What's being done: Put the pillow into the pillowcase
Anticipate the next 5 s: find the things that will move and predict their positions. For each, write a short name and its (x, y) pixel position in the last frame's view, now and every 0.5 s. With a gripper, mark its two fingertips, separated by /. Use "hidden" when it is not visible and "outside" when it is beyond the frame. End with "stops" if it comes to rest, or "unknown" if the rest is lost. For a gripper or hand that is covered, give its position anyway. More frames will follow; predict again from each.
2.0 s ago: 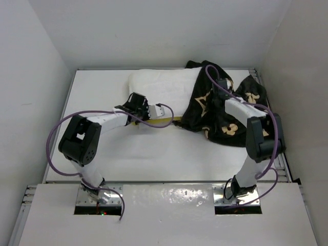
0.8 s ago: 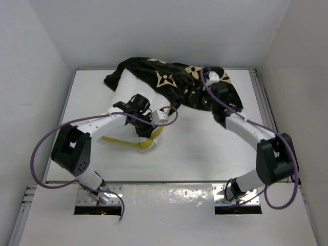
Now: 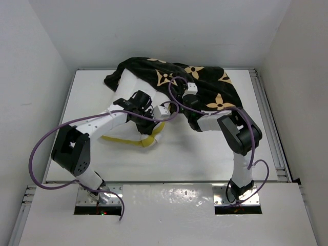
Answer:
white pillow with yellow edge: (139, 109) (139, 108) (166, 104) (170, 109) (172, 114) (173, 116) (174, 118) (176, 120) (181, 124) (186, 128) (187, 128)
black pillowcase with tan flowers: (178, 84) (178, 84) (210, 101) (218, 121) (223, 132) (225, 133) (226, 133) (224, 128) (216, 112) (209, 96) (206, 93)
robot's left gripper: (151, 133)/(151, 134) (149, 131)/(149, 132) (142, 120)/(143, 121) (145, 118)/(146, 119) (145, 125)/(145, 126) (147, 128)/(148, 130) (146, 82)/(155, 95) (154, 88)/(164, 96) (146, 105)/(151, 113) (162, 133)/(159, 146) (130, 82)/(141, 92)
robot's right gripper: (171, 102)/(179, 103) (171, 104)/(171, 104) (153, 126)/(154, 126) (155, 139)/(163, 131) (172, 118)/(180, 114) (203, 115)/(219, 122) (219, 114)/(236, 124) (218, 143)/(232, 157) (209, 105)/(223, 113) (195, 77)/(210, 80) (200, 78)/(208, 78)

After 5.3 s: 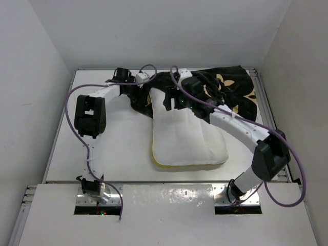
white pillow with yellow edge: (187, 128) (187, 129) (188, 132) (191, 131) (194, 122) (194, 117) (194, 117) (190, 113) (182, 107) stops
black pillowcase with tan flowers: (205, 92) (204, 92) (202, 93) (200, 93) (180, 91) (166, 91) (165, 91) (163, 90) (165, 87) (160, 88) (157, 88)
robot's left gripper: (138, 94)/(147, 103) (141, 105)/(141, 105) (143, 106)/(144, 107) (146, 113)/(146, 113) (156, 125)/(156, 125) (143, 122)/(143, 122) (143, 122)/(144, 122) (145, 126)/(145, 126) (156, 118)/(156, 119) (146, 129)/(146, 129) (142, 128)/(142, 128)
robot's right gripper: (165, 102)/(179, 99) (153, 105)/(170, 103) (155, 107)/(172, 107) (166, 104)/(166, 105) (178, 90)/(178, 90) (162, 102)/(179, 104) (206, 145)/(220, 155) (198, 143)/(199, 145) (162, 125)/(163, 125) (180, 105)/(181, 105) (170, 140)/(183, 138)

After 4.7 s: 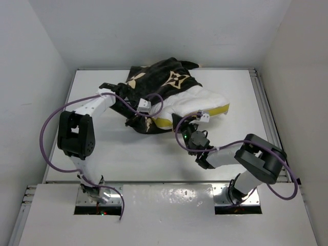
white pillow with yellow edge: (184, 103) (184, 108) (184, 108) (183, 108) (174, 101) (170, 99) (170, 100) (168, 103) stops
black pillowcase with tan flowers: (158, 88) (157, 89) (157, 89) (156, 88) (151, 83) (147, 83) (145, 85) (142, 87) stops
robot's left gripper: (146, 129)/(145, 130) (141, 129)/(142, 130) (142, 128)/(142, 128) (141, 128)/(141, 128) (153, 122)/(152, 122) (161, 133)/(161, 133) (148, 135)/(147, 136) (136, 129)/(135, 136) (161, 87)/(168, 100) (158, 84)/(163, 90) (160, 86)/(161, 86)
robot's right gripper: (174, 113)/(175, 114) (172, 144)/(189, 140) (167, 142)/(182, 128) (167, 129)/(168, 128) (151, 108)/(152, 108) (161, 89)/(162, 89) (149, 105)/(162, 107) (180, 103)/(181, 103) (201, 117)/(213, 121) (198, 126)/(207, 131) (191, 124)/(202, 130)

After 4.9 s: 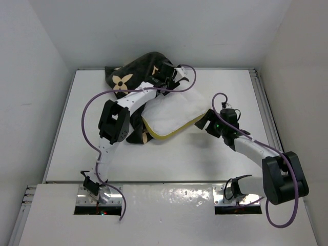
white pillow with yellow edge: (168, 103) (162, 101) (157, 100) (159, 96) (157, 95) (155, 97) (154, 102) (153, 105) (153, 105) (151, 104) (156, 96)
black pillowcase with tan flowers: (141, 87) (140, 87) (145, 87) (154, 88) (152, 87) (150, 86) (146, 87) (145, 87) (145, 87) (149, 91) (158, 96)
robot's left gripper: (157, 78)/(164, 87) (168, 90)/(168, 91) (175, 105)/(175, 106) (178, 103)/(178, 103) (178, 99)/(178, 99) (157, 112)/(157, 112) (154, 114)/(155, 116) (172, 101)/(175, 107) (176, 101)/(177, 102) (183, 105)/(183, 106) (185, 69)/(186, 70)
robot's right gripper: (195, 124)/(206, 129) (183, 120)/(187, 122) (171, 111)/(171, 111) (173, 95)/(174, 95) (173, 87)/(173, 87) (165, 117)/(174, 118) (190, 127)/(199, 127) (191, 120)/(200, 125) (184, 116)/(191, 121) (175, 109)/(176, 109) (180, 61)/(181, 61)

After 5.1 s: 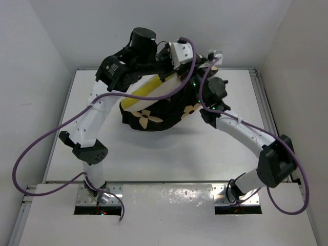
white pillow with yellow edge: (158, 94) (159, 93) (158, 98) (153, 100) (154, 100) (154, 100) (157, 91) (156, 77) (159, 72) (154, 63) (143, 51)
black pillowcase with tan flowers: (161, 97) (161, 88) (168, 86) (170, 88) (169, 88) (168, 87) (166, 80) (163, 75) (165, 70) (160, 65) (145, 59)
robot's left gripper: (184, 69)/(184, 70) (175, 77)/(175, 78) (161, 72)/(162, 73) (177, 81)/(177, 82) (175, 80)/(176, 81) (175, 79)/(176, 79) (128, 68)/(142, 74) (120, 111)/(128, 114) (125, 100)/(135, 105) (142, 88)/(142, 88) (82, 13)/(82, 13)
robot's right gripper: (178, 54)/(179, 54) (177, 74)/(179, 74) (193, 114)/(194, 113) (170, 141)/(183, 131) (181, 129)/(196, 120) (178, 124)/(180, 123) (181, 86)/(181, 86) (180, 56)/(180, 56) (177, 46)/(177, 46) (178, 41)/(178, 41) outside

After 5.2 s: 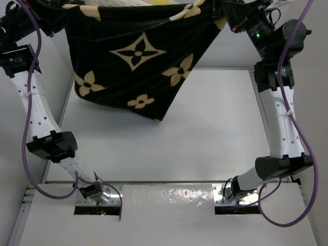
white pillow with yellow edge: (139, 46) (143, 54) (151, 59) (156, 66) (152, 71) (156, 78) (158, 87) (153, 105) (148, 97) (147, 100) (150, 104)
black pillowcase with tan flowers: (139, 57) (143, 62) (150, 67) (155, 69) (152, 69) (156, 75) (157, 82) (153, 101) (149, 92) (146, 94) (149, 96)
robot's left gripper: (74, 10)/(75, 11) (82, 23)/(83, 23) (77, 7)/(78, 8) (88, 36)/(88, 36) (76, 26)/(76, 27) (68, 25)/(69, 25) (99, 68)/(100, 69) (100, 107)/(103, 108) (84, 99)/(86, 101) (117, 124)/(123, 135) (119, 139)/(124, 147)
robot's right gripper: (225, 1)/(225, 1) outside (236, 7)/(237, 7) (217, 20)/(218, 20) (238, 11)/(238, 11) (224, 10)/(225, 10) (221, 59)/(222, 59) (194, 61)/(194, 61) (184, 56)/(184, 56) (189, 74)/(189, 75) (196, 89)/(197, 89)

